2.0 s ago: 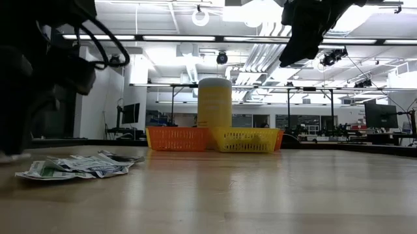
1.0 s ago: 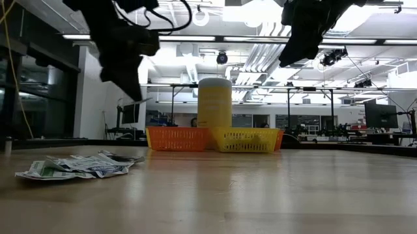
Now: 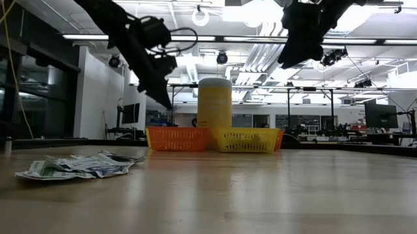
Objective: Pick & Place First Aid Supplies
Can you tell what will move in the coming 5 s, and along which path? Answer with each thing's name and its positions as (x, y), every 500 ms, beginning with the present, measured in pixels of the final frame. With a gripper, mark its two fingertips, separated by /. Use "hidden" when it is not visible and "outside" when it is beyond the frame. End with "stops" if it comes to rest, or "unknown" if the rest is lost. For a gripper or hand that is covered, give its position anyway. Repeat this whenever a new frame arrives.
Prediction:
small white packet: (173, 109) (176, 119) (177, 125) hidden hidden hidden hidden hidden hidden hidden hidden
blue and white wipe packet: (117, 157) (117, 157) (117, 157) (117, 157) (117, 157) (117, 157) (117, 157) (117, 157) (117, 157) (118, 157) (129, 157)
robot's left gripper: (171, 107)/(171, 107) (172, 121)/(172, 121) (174, 120)/(174, 120) (172, 112)/(173, 113) (140, 108)/(142, 105) (115, 101)/(121, 94) (100, 107)/(115, 97) (93, 130)/(111, 119) (95, 150)/(114, 140) (98, 157)/(117, 147) (107, 165)/(126, 155)

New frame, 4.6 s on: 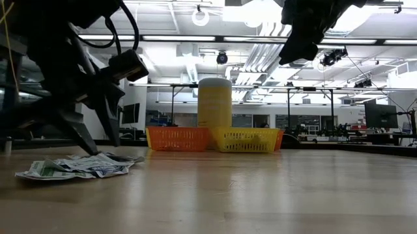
blue and white wipe packet: (118, 157) (131, 158) (147, 149) (169, 127) (192, 106) (212, 98) (232, 101) (229, 118) hidden hidden hidden
robot's left gripper: (100, 156)/(118, 147) (111, 164)/(129, 154) (117, 161)/(119, 161) (139, 128)/(139, 128) (185, 101)/(185, 101) (198, 92)/(198, 92) (223, 99)/(223, 99) (222, 113)/(222, 113) (222, 115)/(227, 113) (206, 109)/(215, 106) (159, 124)/(169, 120)

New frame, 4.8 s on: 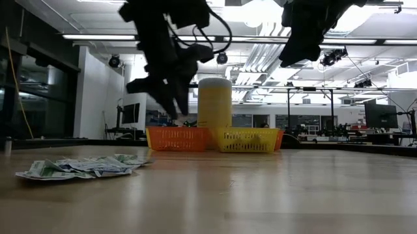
green and white wrapped bandage: (128, 160) (128, 160) (128, 160) (128, 160) (128, 160) (129, 158) (129, 156) (159, 133) (207, 82) (238, 51) (246, 45)
robot's left gripper: (177, 118)/(186, 114) (133, 138)/(143, 133) (118, 146)/(123, 142) (121, 146)/(118, 146) (121, 152)/(116, 152) (118, 156)/(114, 157) (113, 158)/(113, 158) (136, 123)/(136, 123) (193, 63)/(193, 63) (219, 42)/(219, 42) (226, 40)/(226, 40)
robot's right gripper: (279, 59)/(281, 66) (279, 59)/(281, 66) (279, 59)/(281, 65) (279, 59)/(281, 66) (280, 59)/(281, 66) (281, 60)/(282, 66) (281, 60)/(282, 66) (281, 60)/(282, 66) (281, 52)/(280, 60) (269, 33)/(267, 43) (258, 47)/(257, 56)

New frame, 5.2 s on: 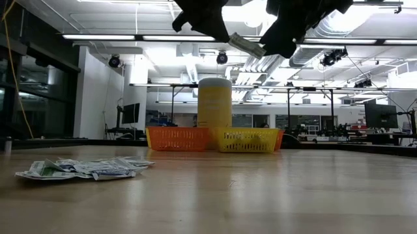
green and white wrapped bandage: (247, 45) (247, 45) (246, 47) (272, 84) (270, 116) (262, 113) hidden hidden hidden hidden hidden
robot's left gripper: (227, 40)/(227, 40) (227, 40)/(227, 40) (226, 40)/(227, 40) (199, 50)/(204, 49) (178, 82)/(183, 81) (168, 90)/(172, 88) (168, 106)/(171, 104) (169, 120)/(170, 119) (165, 126)/(164, 125) (165, 130)/(165, 129) (162, 138)/(161, 138)
robot's right gripper: (259, 43)/(257, 55) (256, 49)/(255, 55) (256, 54)/(256, 54) (281, 85)/(281, 85) (280, 116)/(280, 116) (270, 113)/(270, 113) (268, 112)/(267, 110) stops

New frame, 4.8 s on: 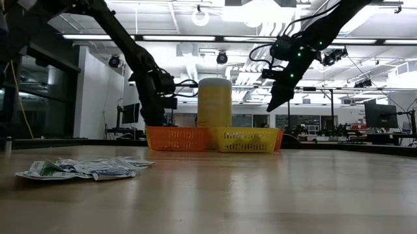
robot's left gripper: (162, 138)/(161, 138) (165, 139)/(164, 139) (164, 144)/(163, 144) (165, 139)/(164, 139) (164, 139)/(164, 139) (165, 138)/(165, 139) (166, 138)/(165, 139) (167, 140)/(166, 141) (167, 140)/(167, 140) (166, 140)/(166, 140) (168, 127)/(168, 127)

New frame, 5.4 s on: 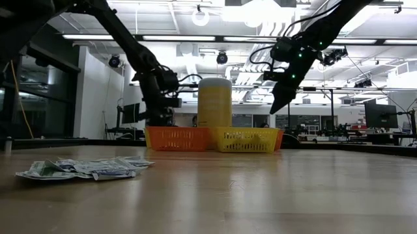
robot's left gripper: (167, 137)/(165, 138) (168, 138)/(166, 140) (166, 143)/(165, 143) (167, 135)/(167, 135) (172, 114)/(172, 114) (177, 114)/(177, 114) (182, 131)/(182, 131) (178, 135)/(176, 135) (174, 123)/(171, 122) (143, 96)/(144, 94) (136, 96)/(135, 95)
robot's right gripper: (271, 113)/(272, 111) (272, 114)/(273, 112) (273, 114)/(274, 113) (273, 114)/(274, 112) (273, 114)/(274, 112) (272, 114)/(274, 113) (272, 114)/(274, 113) (274, 115)/(275, 114) (276, 117)/(278, 115) (283, 120)/(285, 120) (295, 122)/(295, 124)

